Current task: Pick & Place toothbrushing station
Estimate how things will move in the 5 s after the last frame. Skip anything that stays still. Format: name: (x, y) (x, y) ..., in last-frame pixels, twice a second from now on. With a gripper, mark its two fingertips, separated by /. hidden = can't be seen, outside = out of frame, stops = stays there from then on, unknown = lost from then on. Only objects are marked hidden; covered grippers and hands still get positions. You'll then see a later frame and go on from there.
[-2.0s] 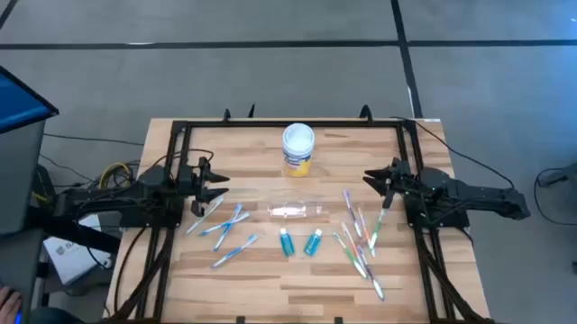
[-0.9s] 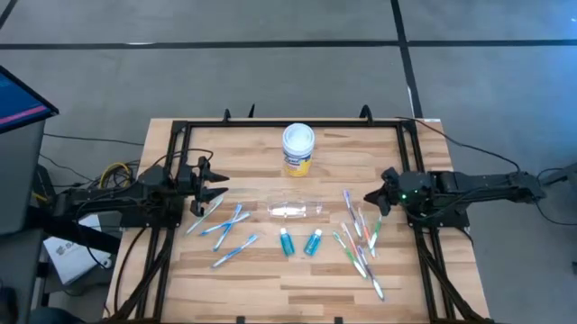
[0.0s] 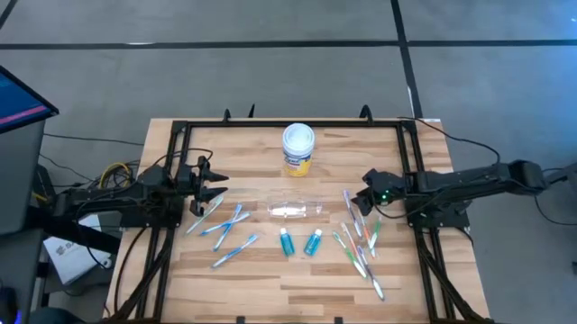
purple and white toothbrush: (352, 213) (352, 213) (353, 212) (338, 199) (326, 189) (318, 182) (316, 183) (308, 187) (309, 192) (310, 194) (306, 191)
orange and white toothbrush: (367, 232) (367, 232) (376, 229) (382, 226) stops
green and white toothbrush: (377, 227) (377, 227) (382, 224) (389, 222) stops
robot's right gripper: (351, 200)/(356, 194) (347, 201)/(351, 197) (341, 199)/(341, 198) (326, 186)/(326, 186) (315, 175)/(315, 175) (312, 173)/(312, 173) (318, 171)/(318, 171) (307, 178)/(307, 178) (308, 183)/(308, 183) (308, 186)/(308, 185) (307, 187)/(310, 180)

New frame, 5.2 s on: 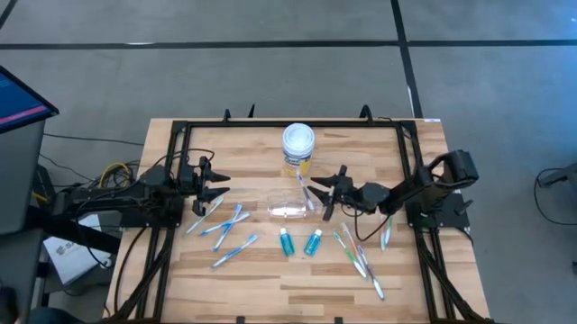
orange and white toothbrush: (382, 226) (382, 226) (382, 226) (382, 226) (382, 226) (382, 226) (382, 226) (375, 221) (365, 215) (346, 208) (334, 196)
green and white toothbrush: (389, 222) (389, 222) (389, 222) (389, 222) (389, 222) (389, 222) (391, 222) (394, 215) (396, 209) stops
robot's right gripper: (308, 186)/(311, 179) (327, 195)/(330, 190) (355, 206)/(358, 203) (377, 212)/(381, 209) (380, 212)/(388, 207) (377, 213)/(385, 208) (379, 213)/(384, 209) (378, 212)/(378, 211) (354, 200)/(354, 200) (332, 192)/(332, 192) (326, 184)/(326, 184)

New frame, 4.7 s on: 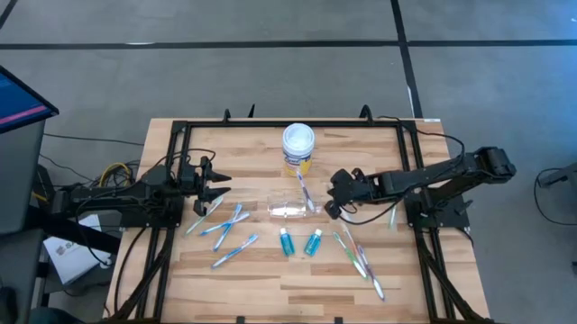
orange and white toothbrush: (340, 204) (330, 190) (322, 186) (321, 187) (320, 188) (319, 189) (315, 189) stops
robot's right gripper: (328, 191)/(328, 191) (323, 180)/(323, 180) (315, 175)/(315, 175) (315, 175)/(315, 175) (321, 176)/(321, 176) (315, 180)/(315, 180) (313, 183)/(314, 182) (313, 185)/(316, 180) (322, 183)/(325, 177) (342, 195)/(345, 191) (361, 206)/(365, 203)

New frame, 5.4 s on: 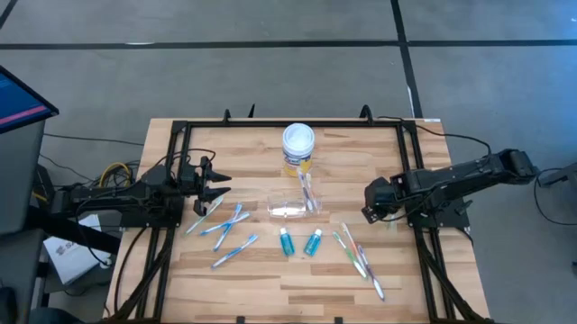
green and white toothbrush: (393, 207) (392, 207) (390, 208) (390, 208) (389, 209) (371, 202) (354, 195) (339, 188) (323, 183) (310, 179) (306, 177)
robot's left gripper: (232, 179)/(231, 188) (232, 179)/(231, 188) (232, 179)/(231, 188) (232, 179)/(231, 188) (232, 179)/(231, 188) (232, 179)/(231, 188) (232, 179)/(231, 188) (232, 179)/(231, 187) (233, 175)/(231, 183) (244, 172)/(242, 180) (274, 171)/(273, 181)
robot's right gripper: (376, 213)/(381, 210) (383, 218)/(389, 215) (389, 228)/(396, 223) (386, 229)/(395, 224) (385, 229)/(390, 226) (382, 225)/(382, 224) (366, 214)/(366, 214) (359, 201)/(359, 201) (340, 197)/(340, 197) (325, 189)/(325, 189) (322, 187)/(322, 187)

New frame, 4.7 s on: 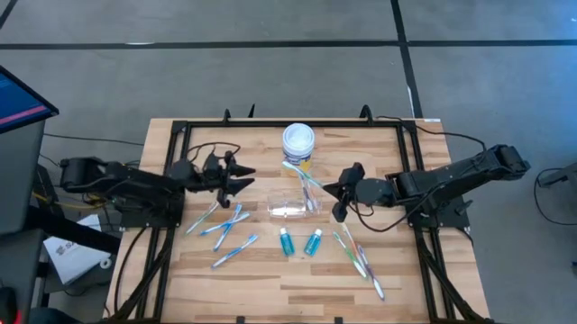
green and white toothbrush: (307, 176) (306, 177) (306, 176) (304, 178) (304, 178) (303, 179) (297, 182) (285, 186) (273, 188) (269, 190) (271, 194)
robot's left gripper: (256, 171)/(255, 179) (284, 173)/(283, 183) (294, 171)/(293, 181) (294, 168)/(294, 178) (296, 167)/(296, 177) (297, 173)/(297, 174) (288, 176)/(288, 176) (282, 182)/(282, 183) (274, 181)/(274, 181) (271, 183)/(271, 183) (273, 187)/(274, 188)

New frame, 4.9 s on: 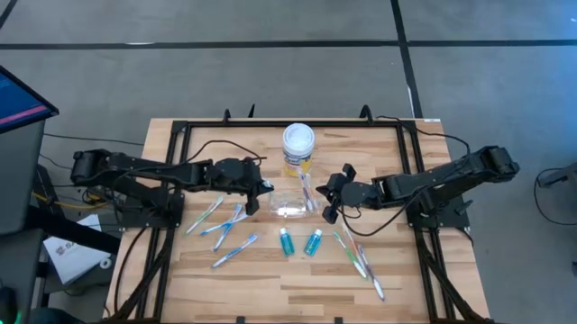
robot's left gripper: (273, 187)/(273, 188) (273, 185)/(274, 188) (275, 175)/(278, 184) (280, 166)/(283, 176) (267, 170)/(269, 181) (241, 193)/(243, 201) (237, 208)/(239, 216) (235, 212)/(237, 220) (234, 213)/(236, 221) (234, 216)/(235, 218) (236, 216)/(236, 216)

